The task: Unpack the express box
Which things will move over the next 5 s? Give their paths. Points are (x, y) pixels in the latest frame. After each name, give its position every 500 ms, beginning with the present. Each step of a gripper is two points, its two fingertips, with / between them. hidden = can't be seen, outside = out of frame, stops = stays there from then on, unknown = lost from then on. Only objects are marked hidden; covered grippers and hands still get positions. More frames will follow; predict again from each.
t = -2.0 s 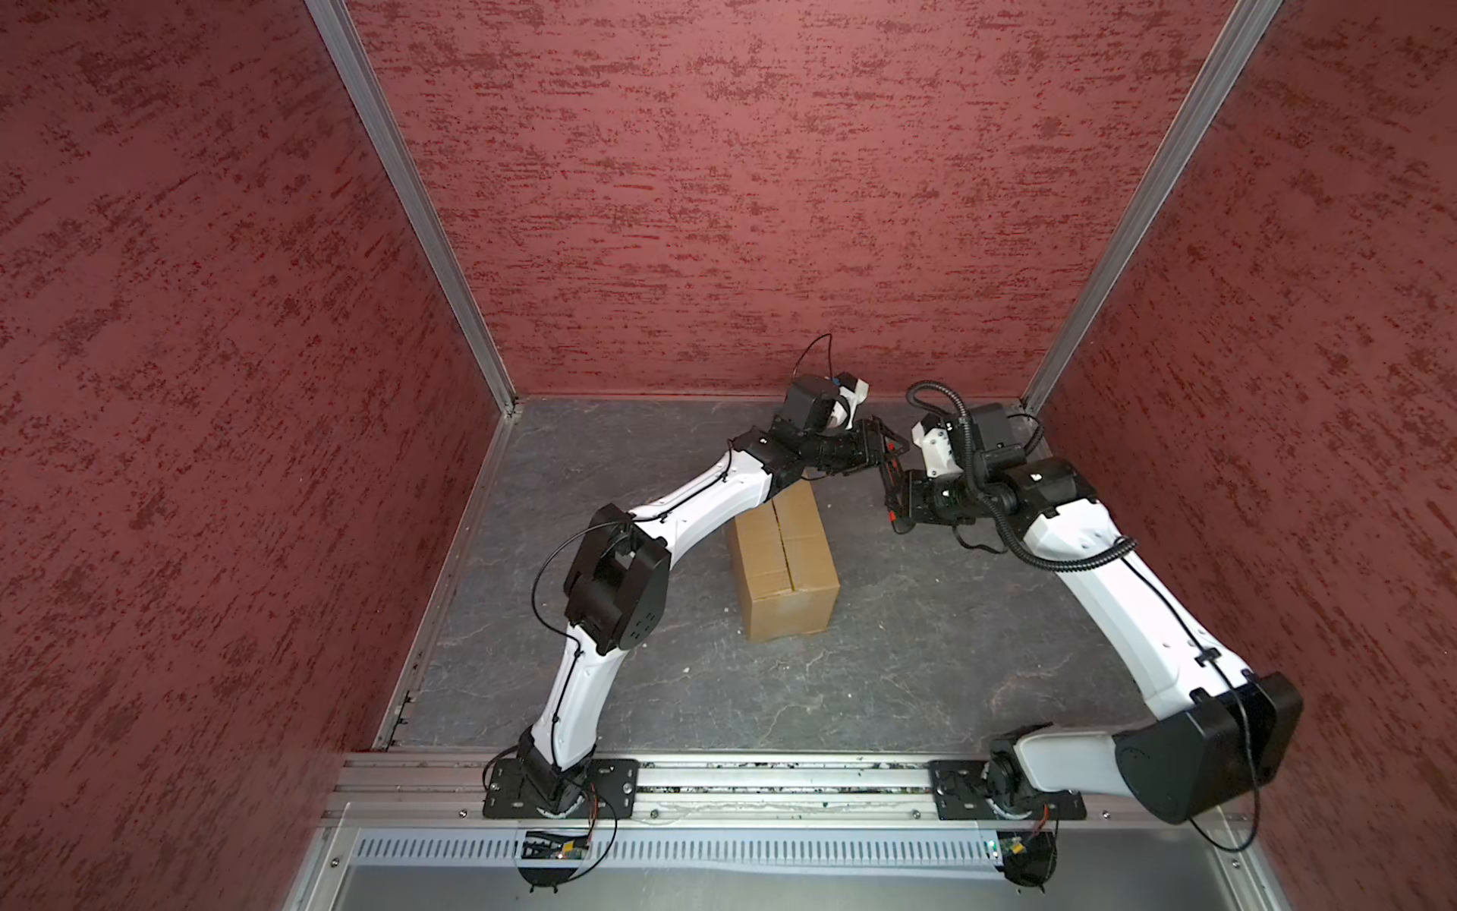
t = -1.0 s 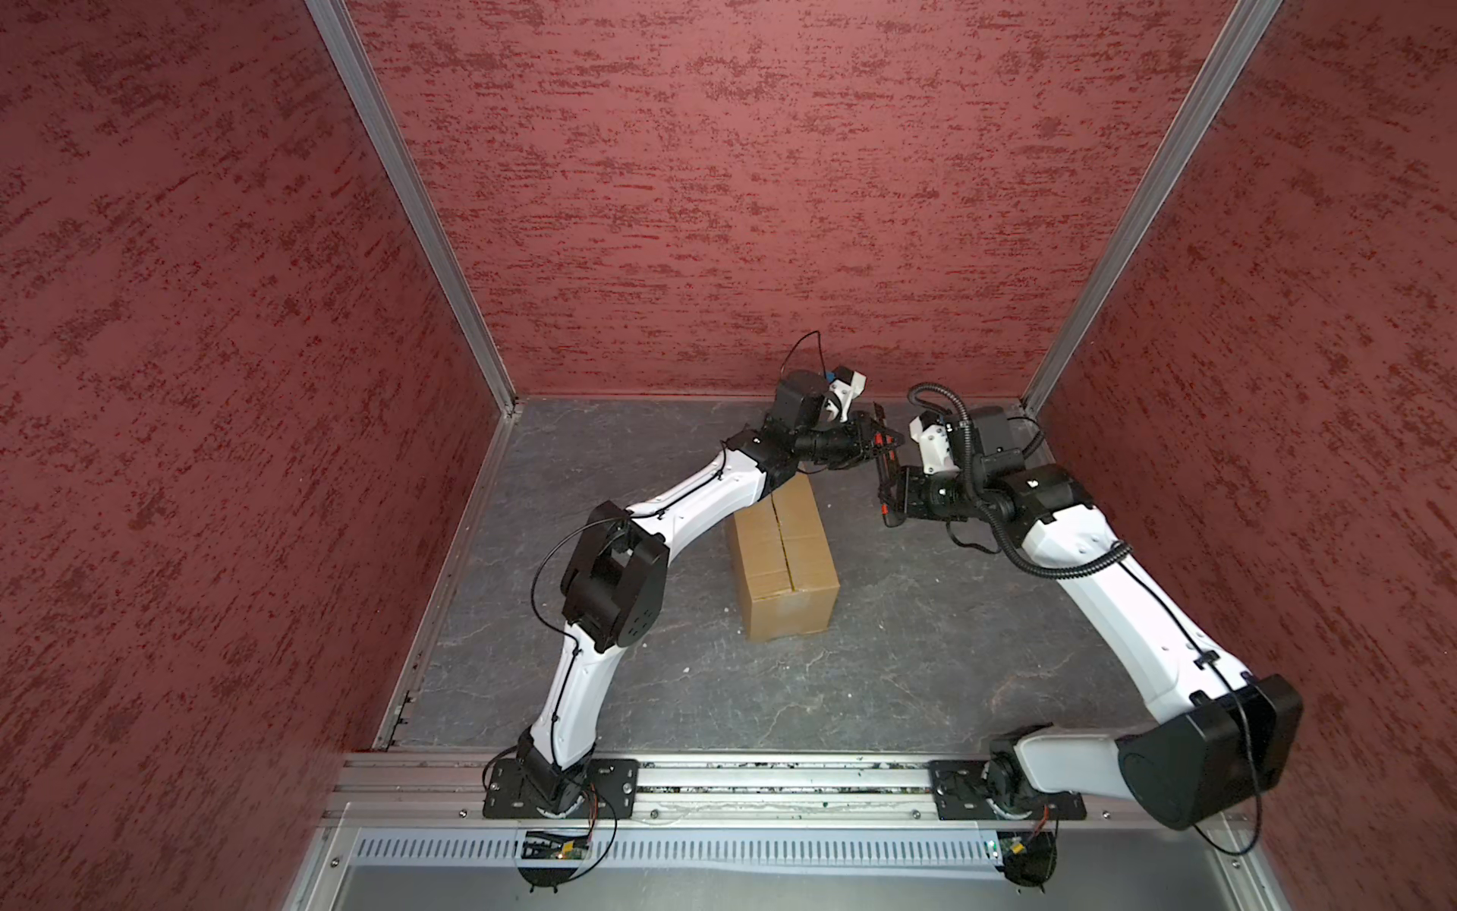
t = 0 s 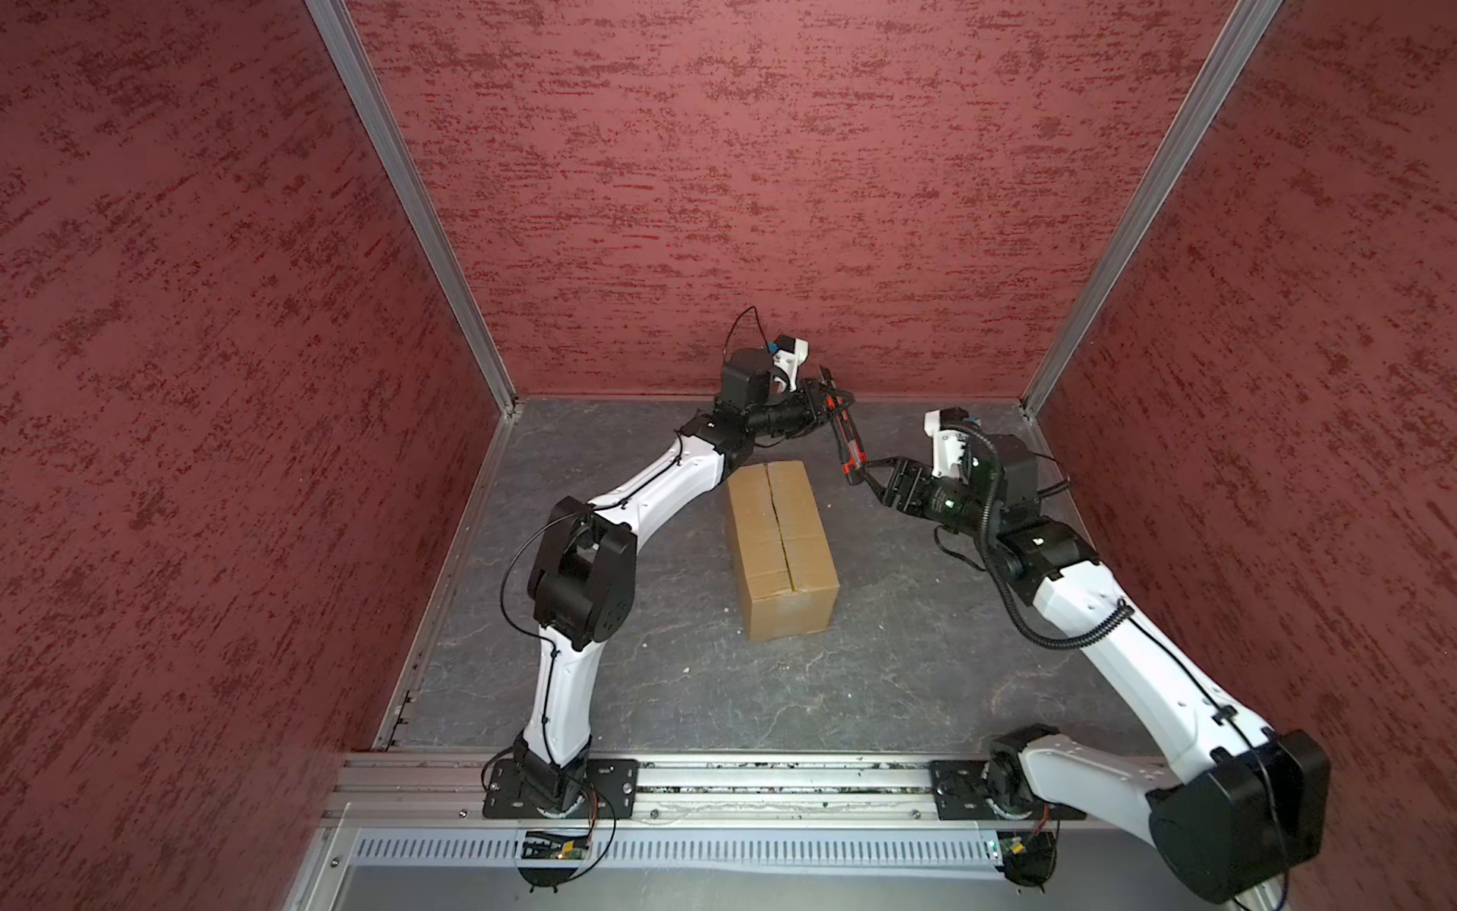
red and black utility knife: (842, 428) (837, 410) (842, 403) (854, 403) (856, 399) (856, 397) (857, 396) (860, 396) (864, 398) stops
robot's left gripper: (848, 400)/(852, 398) (837, 382)/(840, 379) (848, 378)/(850, 375) (858, 377)/(860, 374) (861, 379)/(862, 376) (857, 373)/(858, 370) (864, 372)/(865, 368) (866, 371)/(866, 368) (867, 372)/(867, 369) (873, 397)/(879, 387) (865, 405)/(876, 392)
robot's right gripper: (859, 468)/(887, 476) (856, 452)/(875, 463) (851, 435)/(866, 448) (853, 425)/(865, 436) (855, 415)/(865, 424) (855, 414)/(865, 423) (857, 409)/(866, 417) stops

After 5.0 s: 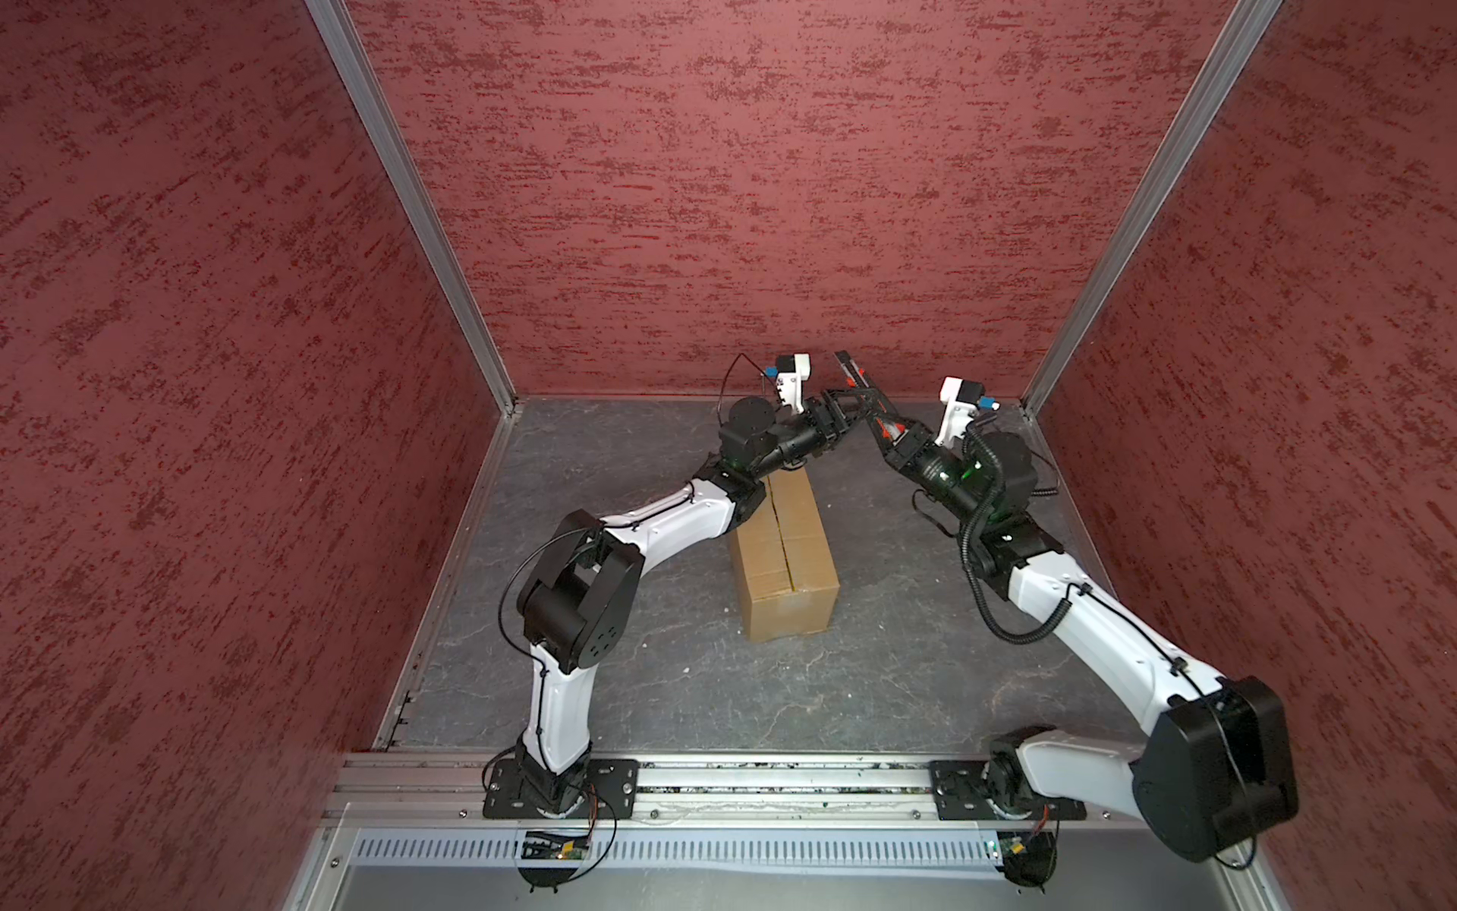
red and black utility knife: (872, 396) (883, 404) (858, 424) (824, 461) hidden hidden hidden hidden hidden hidden hidden
robot's left gripper: (865, 405)/(876, 392) (842, 402)/(863, 388) (744, 453)/(787, 437) (703, 516)/(749, 502) (712, 517)/(756, 502) (717, 515)/(759, 499) stops
robot's right gripper: (868, 412)/(872, 415) (879, 424)/(884, 427) (865, 437)/(874, 439) (825, 477)/(835, 476) (801, 496)/(811, 495) (789, 497)/(799, 495) (784, 497)/(793, 495) (781, 499)/(791, 497) (780, 501)/(790, 498) (783, 507)/(793, 505) (787, 524)/(796, 522)

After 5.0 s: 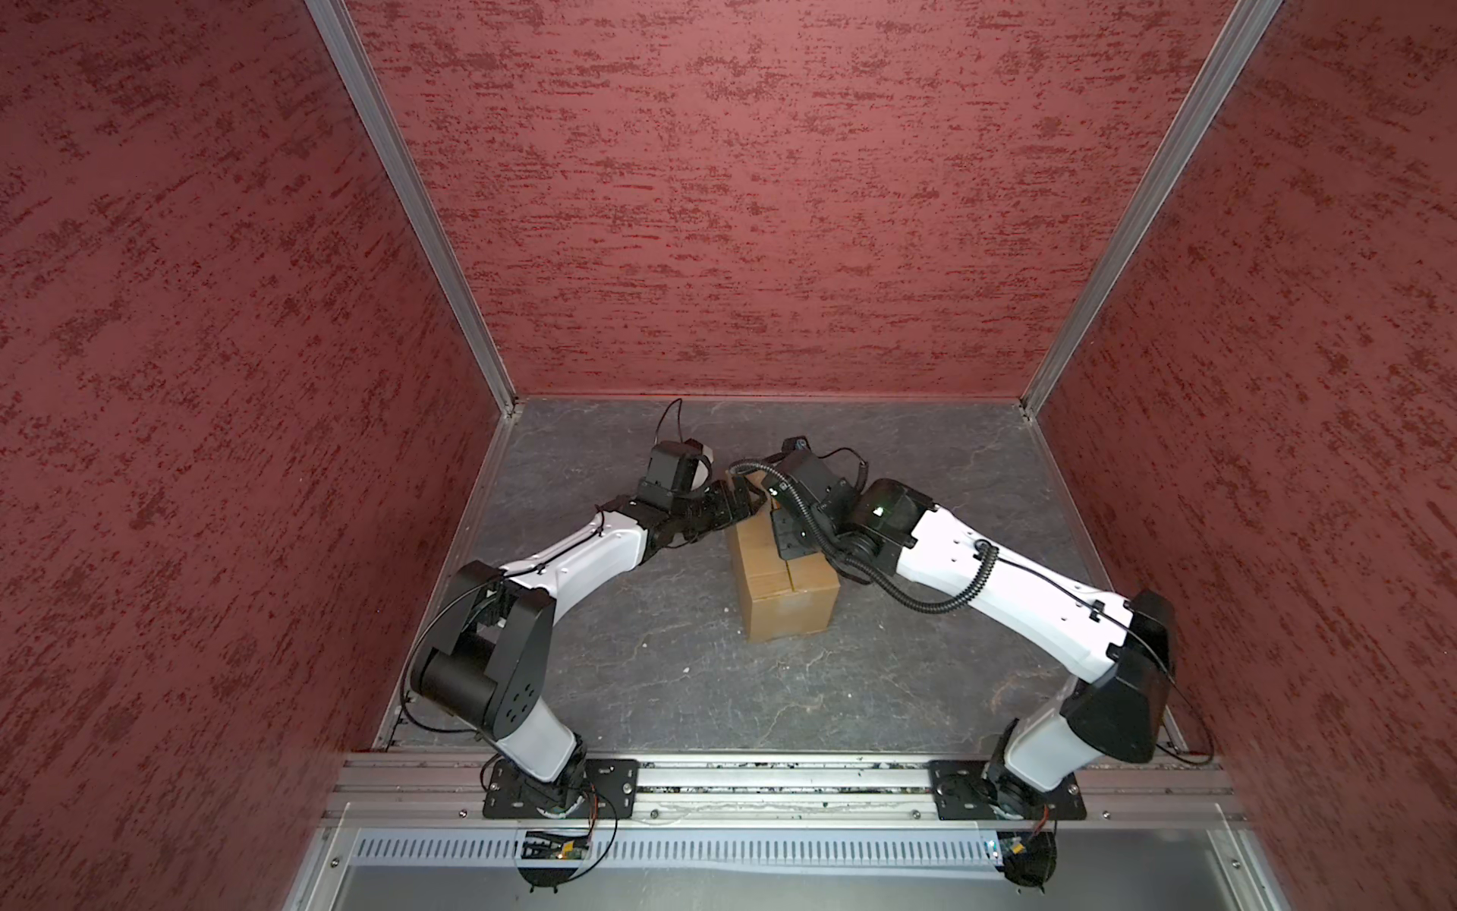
robot's right gripper: (787, 524)/(796, 522) (788, 535)/(797, 533) (790, 543)/(800, 541) (789, 546)/(798, 544) (787, 547)/(797, 545) (785, 547)/(795, 546) (782, 552)/(792, 551) (789, 563)/(799, 561) (797, 580)/(807, 578) (802, 602)/(812, 600) (809, 619)/(820, 617)

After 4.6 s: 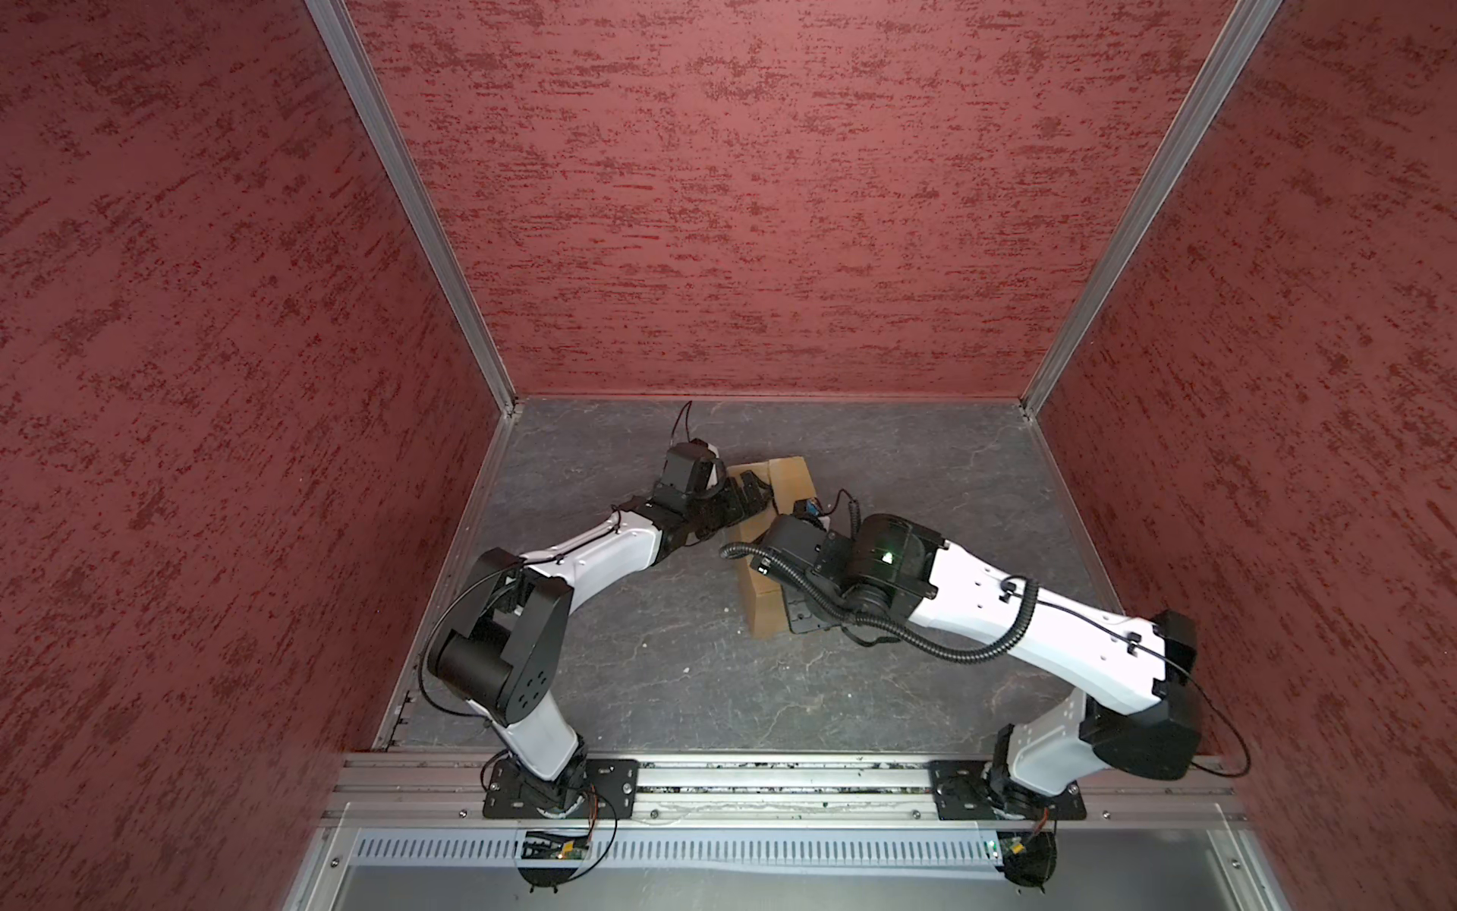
red and black utility knife: hidden hidden hidden (842, 574) (886, 490) (887, 441) (872, 461) (869, 480) (873, 494) (877, 503) (877, 510)
robot's left gripper: (730, 513)/(769, 492) (729, 510)/(770, 489) (729, 508)/(770, 487) (726, 506)/(768, 484) (713, 489)/(759, 471) (684, 489)/(731, 468) (673, 490)/(720, 470) stops
robot's right gripper: (803, 606)/(814, 604) (810, 622)/(821, 620) (816, 642)/(827, 639) (835, 625)/(847, 623) (894, 511)/(905, 511) (883, 462)/(891, 464) (871, 477)/(877, 479) (862, 496)/(866, 499) (873, 503)/(877, 506) (875, 512)/(879, 515) (875, 517)/(879, 520)

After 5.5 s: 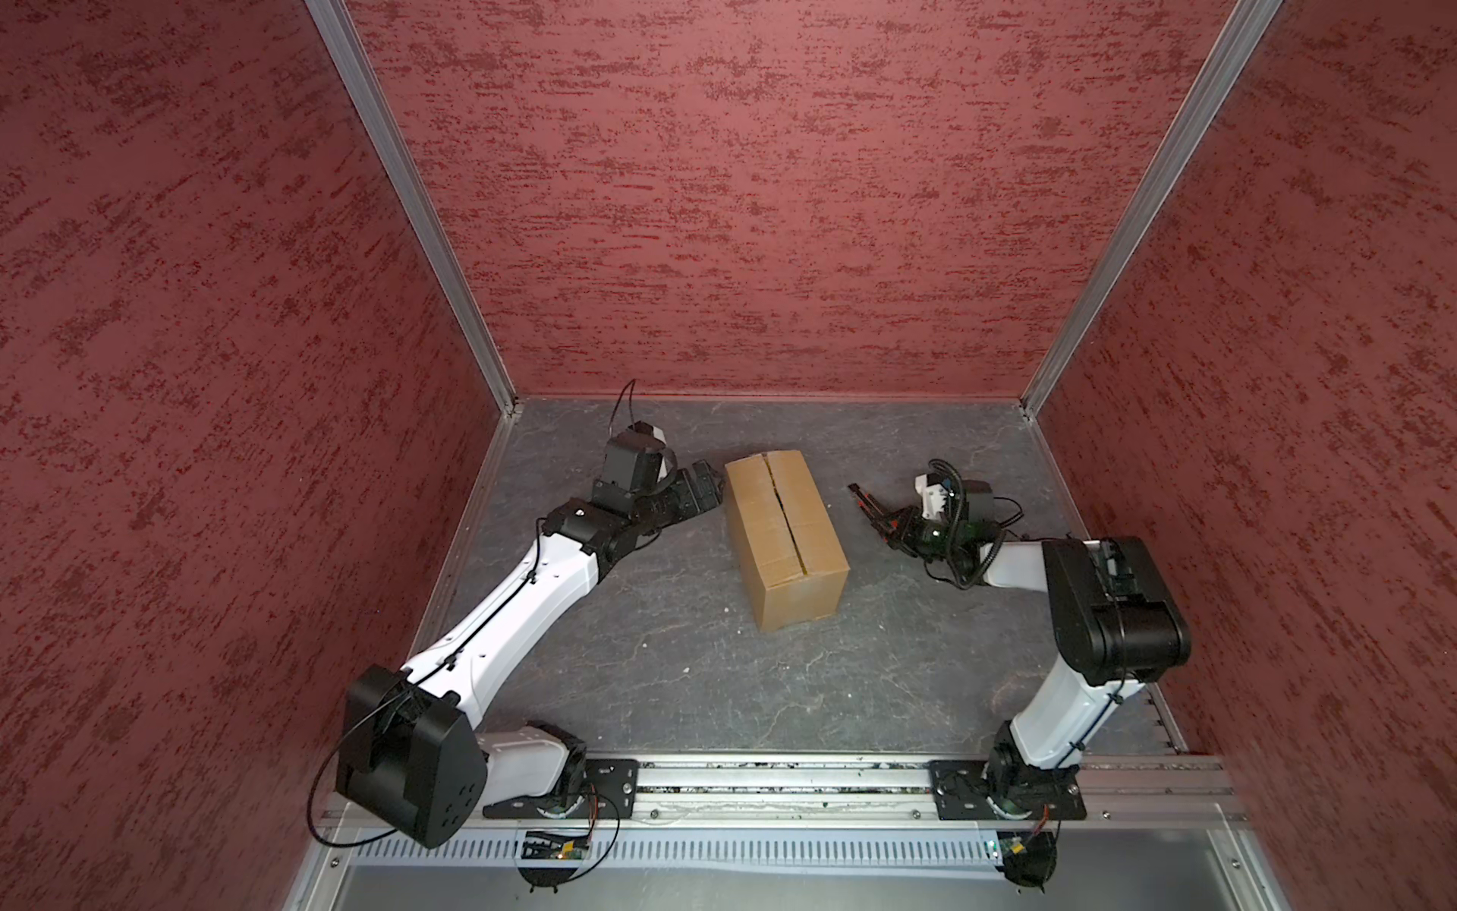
robot's left gripper: (675, 501)/(722, 480) (676, 502)/(723, 482) (676, 509)/(723, 489) (686, 513)/(732, 494) (716, 519)/(761, 505) (727, 525)/(772, 513) stops
robot's right gripper: (874, 521)/(879, 525) (873, 528)/(881, 535) (881, 530)/(892, 538) (903, 521)/(924, 530) (880, 511)/(912, 517) (833, 497)/(873, 496) (791, 505)/(833, 496) (785, 521)/(826, 510) (783, 524)/(824, 512) (786, 533)/(827, 521) (793, 531)/(834, 519)

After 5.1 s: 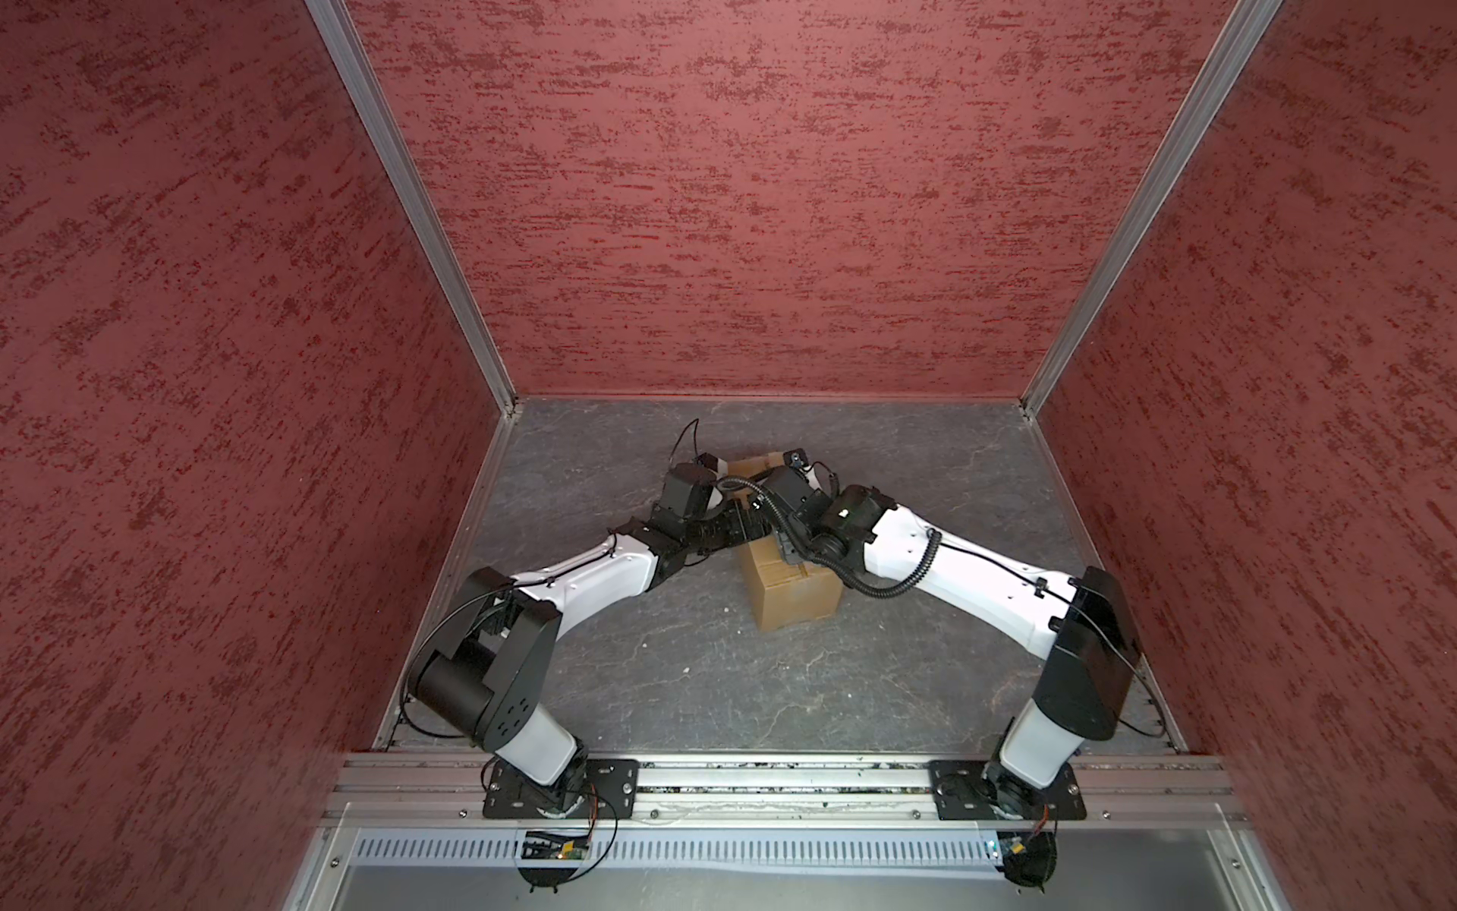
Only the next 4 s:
robot's left gripper: (737, 528)/(778, 513) (737, 528)/(777, 514) (737, 528)/(777, 513) (736, 529)/(776, 514) (733, 528)/(774, 513) (729, 520)/(771, 505) (731, 516)/(773, 501) (722, 498)/(768, 486) (711, 477)/(766, 474)
robot's right gripper: (793, 529)/(834, 517) (798, 521)/(841, 510) (819, 514)/(862, 505) (844, 504)/(889, 499) (850, 511)/(893, 510) (830, 519)/(870, 519) (824, 522)/(862, 526) (836, 512)/(874, 517) (826, 484)/(869, 486)

